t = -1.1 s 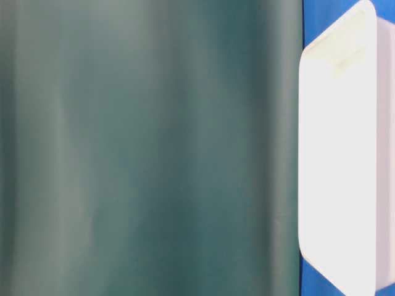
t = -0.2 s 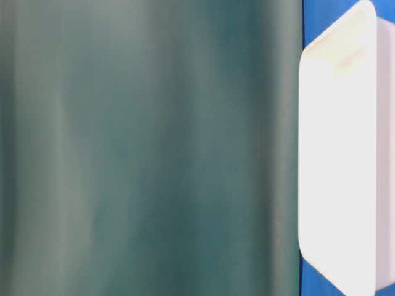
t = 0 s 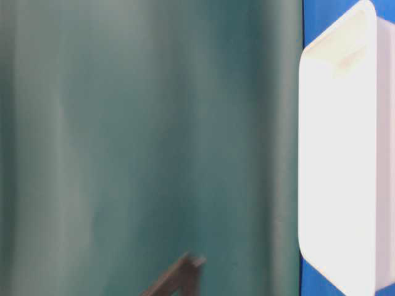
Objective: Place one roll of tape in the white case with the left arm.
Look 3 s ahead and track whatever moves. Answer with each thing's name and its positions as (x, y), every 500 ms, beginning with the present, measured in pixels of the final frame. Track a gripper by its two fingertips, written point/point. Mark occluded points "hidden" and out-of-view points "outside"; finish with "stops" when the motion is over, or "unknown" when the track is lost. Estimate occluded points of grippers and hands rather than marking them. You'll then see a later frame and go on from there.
red tape roll: hidden hidden hidden hidden hidden (302, 156) (345, 160)
black and white gripper: outside outside outside outside outside (318, 150)/(310, 152) (360, 150)/(352, 153)

